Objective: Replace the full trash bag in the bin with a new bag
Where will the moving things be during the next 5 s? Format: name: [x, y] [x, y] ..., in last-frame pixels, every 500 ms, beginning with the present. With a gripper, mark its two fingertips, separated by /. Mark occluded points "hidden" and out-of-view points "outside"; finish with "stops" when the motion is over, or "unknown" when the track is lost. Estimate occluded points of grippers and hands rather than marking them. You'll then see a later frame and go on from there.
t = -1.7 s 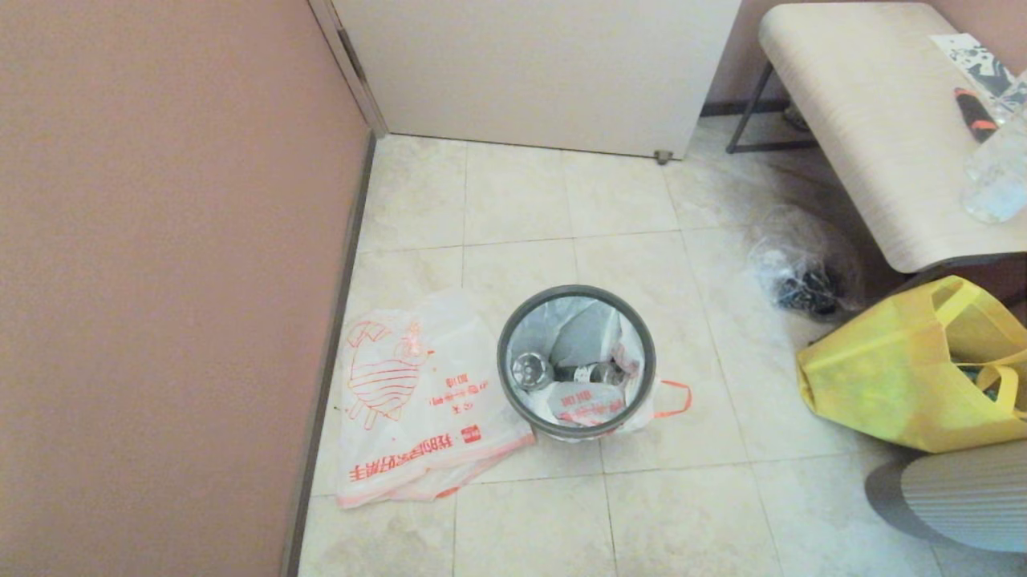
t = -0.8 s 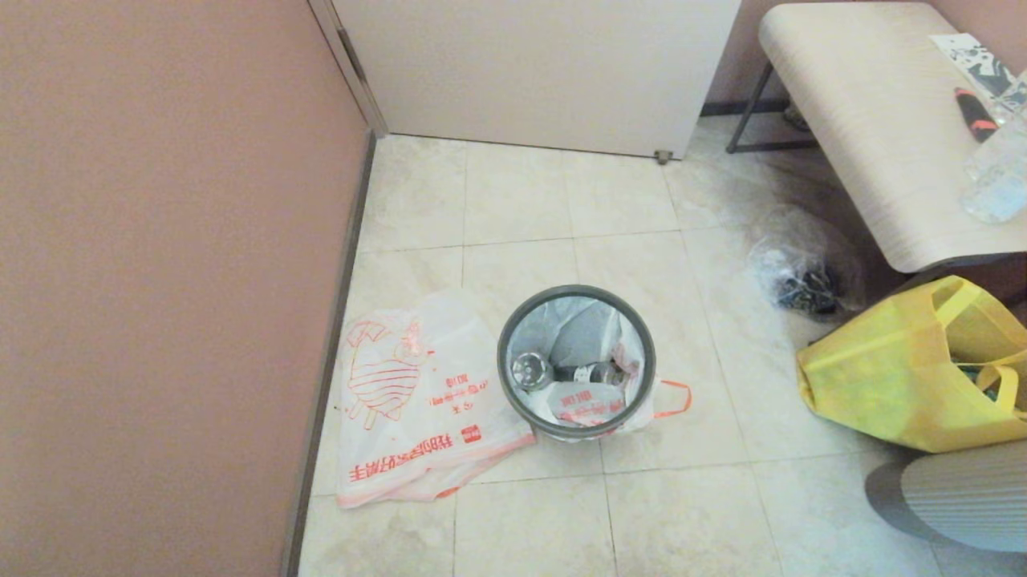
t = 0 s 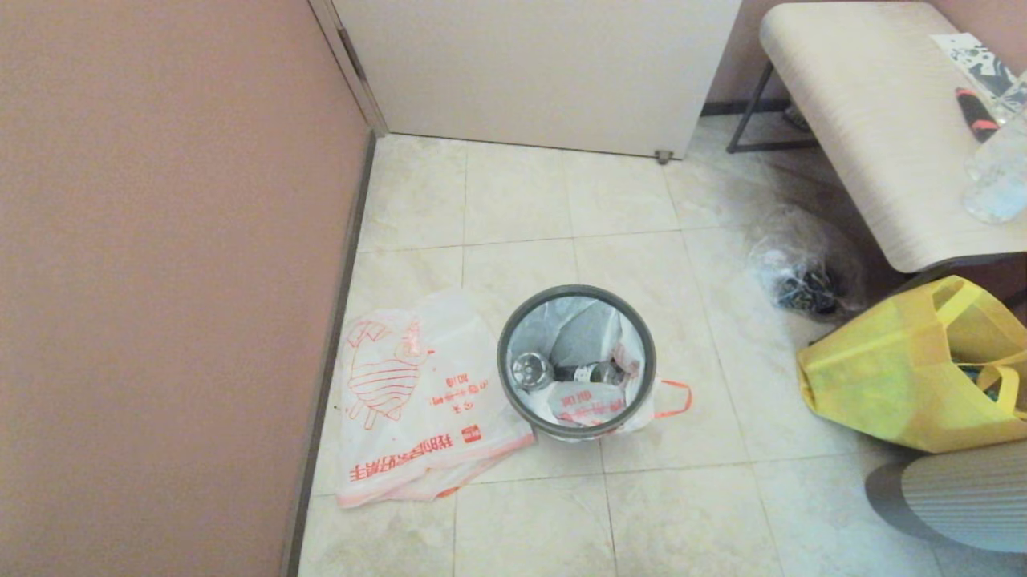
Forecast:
robot's right gripper: outside [869, 328]/[871, 328] [727, 331]/[728, 331] [668, 346]/[669, 346] [658, 335]/[670, 333] [637, 339]/[680, 333] [650, 340]/[661, 339] [655, 339]/[656, 339] [655, 338]/[657, 338] [644, 329]/[646, 329] [635, 320]/[636, 319]

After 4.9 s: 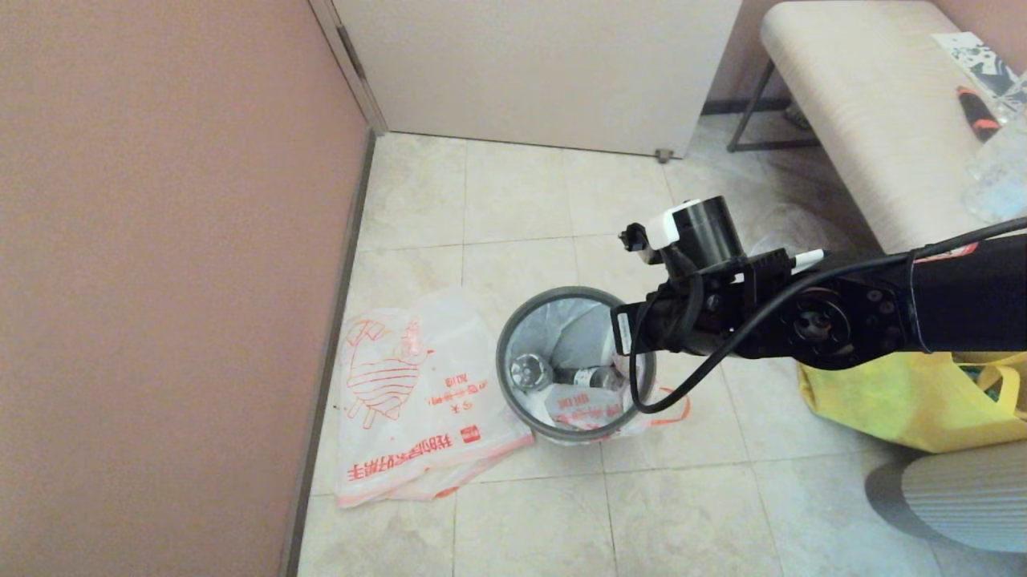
gray bin rim ring: [576, 362] [576, 362] [576, 362] [575, 362] [572, 359] [566, 359] [616, 381] [718, 420] [815, 465] [780, 480] [740, 488]
filled white trash bag: [579, 369] [579, 369] [579, 369] [578, 368] [592, 368] [603, 369] stops
black trash bin: [576, 365] [576, 365] [576, 365] [576, 365] [590, 366] [602, 367] stops
robot's right gripper: [632, 319]/[633, 319] [645, 343]/[664, 342] [640, 344]/[686, 344] [650, 343]/[662, 343] [652, 335]/[654, 335] [643, 331]/[645, 331] [658, 338]/[660, 338] [804, 364]/[807, 363] [928, 428]/[931, 428] [861, 451]/[864, 451] [818, 473]/[846, 469]

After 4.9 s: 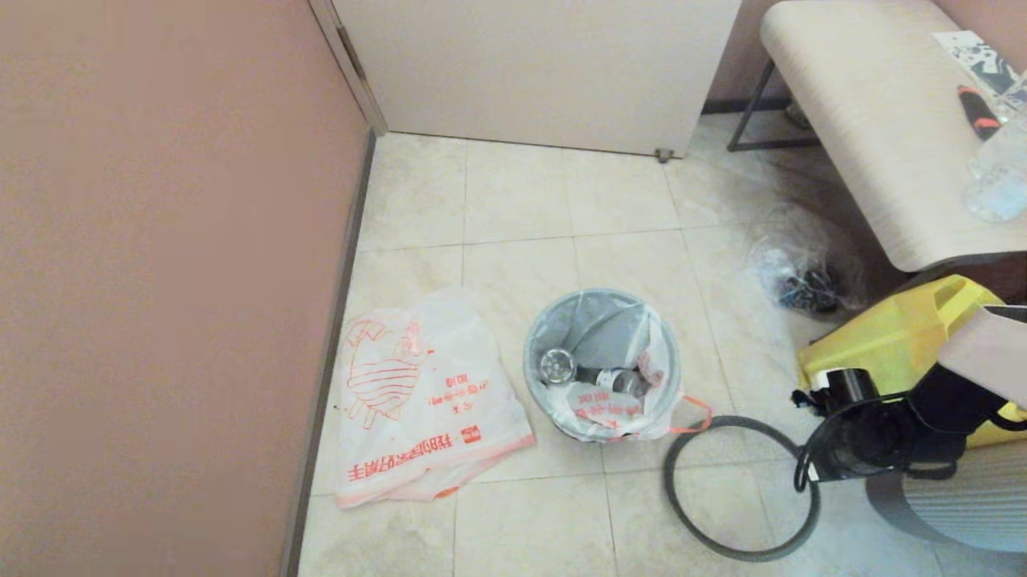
robot's right gripper: [824, 465]/[840, 463] [815, 486]/[861, 476] [854, 503]/[855, 503] [809, 497]/[810, 497] [753, 424]/[754, 424] [722, 416]/[749, 418] [696, 420]/[748, 425] [681, 415]/[741, 420] [696, 422]/[734, 425] [713, 425]/[714, 425] [711, 422]/[713, 422]

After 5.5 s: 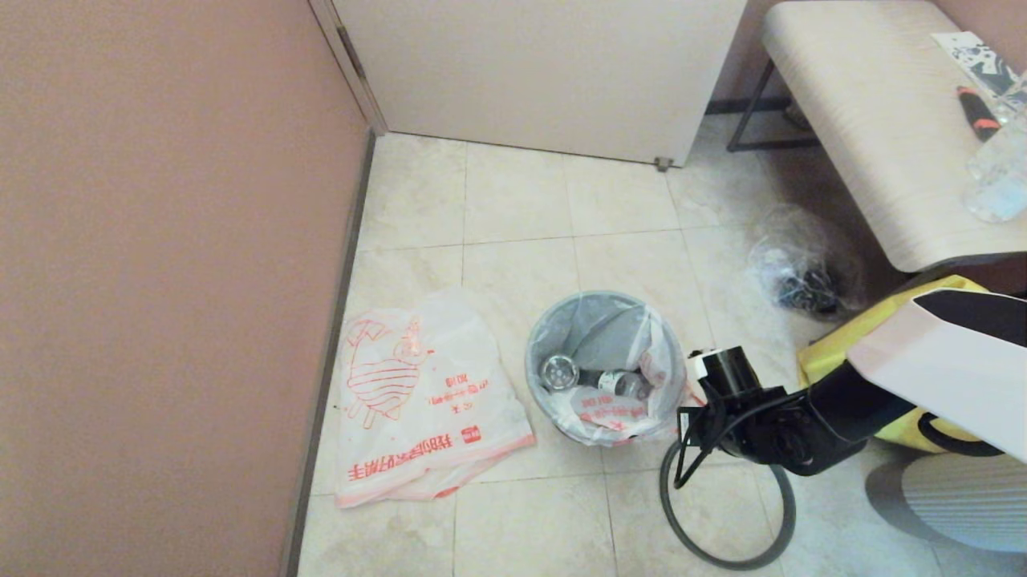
robot's left gripper: outside outside outside outside outside outside outside outside outside [62, 538]/[64, 539] [169, 485]/[171, 486]

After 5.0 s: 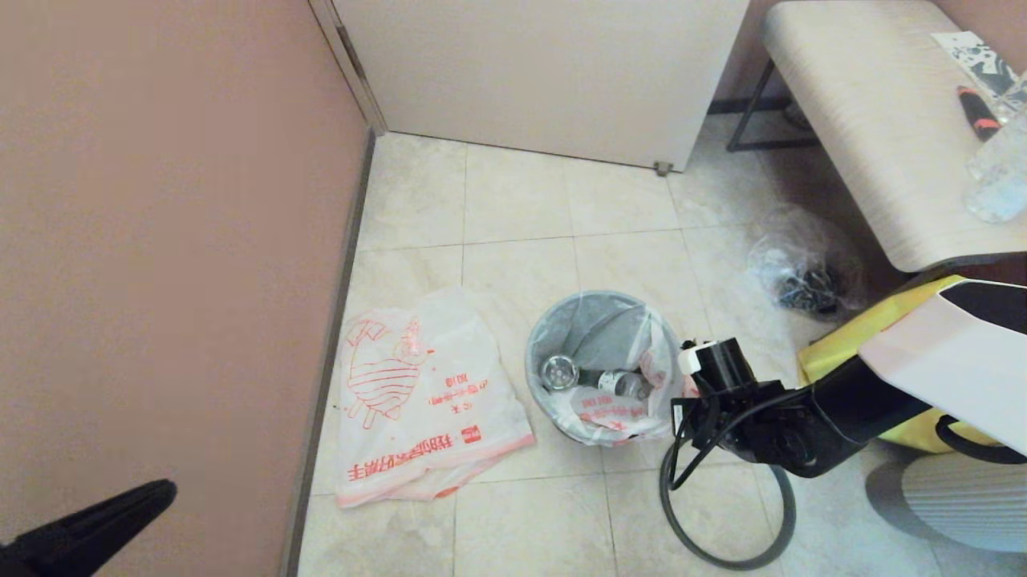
robot's left gripper: [169, 485]/[171, 486] [278, 434]/[279, 434] [368, 413]/[369, 414] [424, 388]/[438, 393] [463, 367]/[504, 380] [497, 355]/[548, 365] [517, 352]/[550, 357] [536, 361]/[541, 362] [527, 361]/[533, 362] stops
robot's right gripper: [701, 407]/[703, 407] [701, 406]/[703, 406] [700, 405]/[702, 405] [698, 406]/[699, 406] [696, 408]/[697, 408] [693, 410]/[694, 410] [692, 410]/[693, 410] [692, 405]/[693, 405] [679, 389]/[680, 389] [660, 374]/[661, 374] [641, 364]/[642, 364]

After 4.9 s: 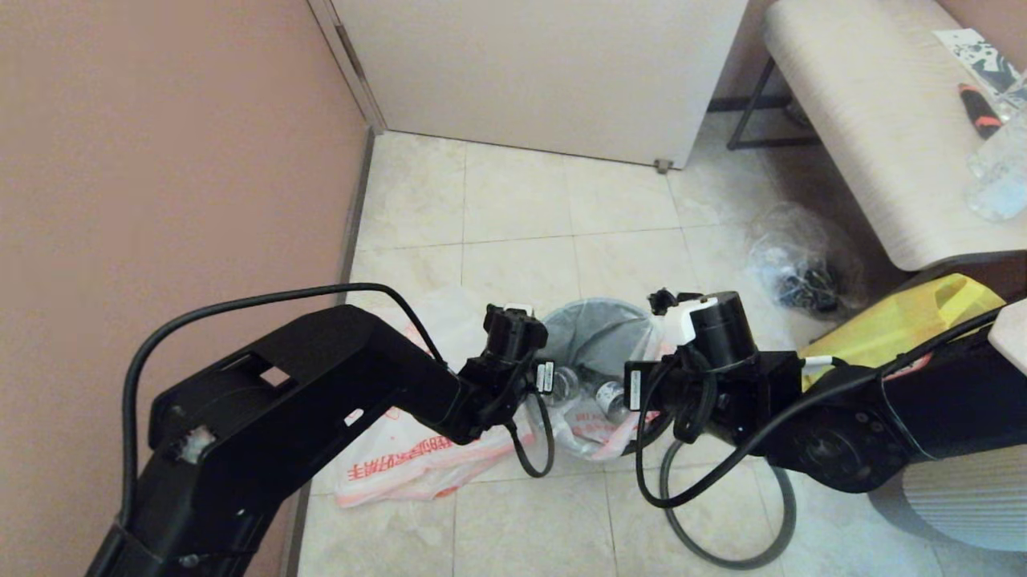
filled white trash bag: [600, 378] [591, 378] [579, 367] [573, 363] [584, 359] [591, 360] [607, 357] [665, 336] [765, 300] [830, 266] [870, 234]
robot's left gripper: [523, 361]/[529, 361] [521, 366]/[527, 367] [515, 366]/[521, 366] [495, 359]/[529, 362] [482, 363]/[503, 364] [448, 398]/[450, 398] [431, 400]/[433, 400] [402, 400]/[403, 400] [399, 405]/[401, 405] stops
robot's right gripper: [642, 367]/[643, 367] [632, 353]/[633, 353] [621, 334]/[622, 334] [623, 332]/[624, 332] [630, 319]/[631, 319] [635, 313]/[637, 312] [697, 290]/[699, 289] [759, 238]/[761, 238] [946, 131]/[948, 130] outside outside

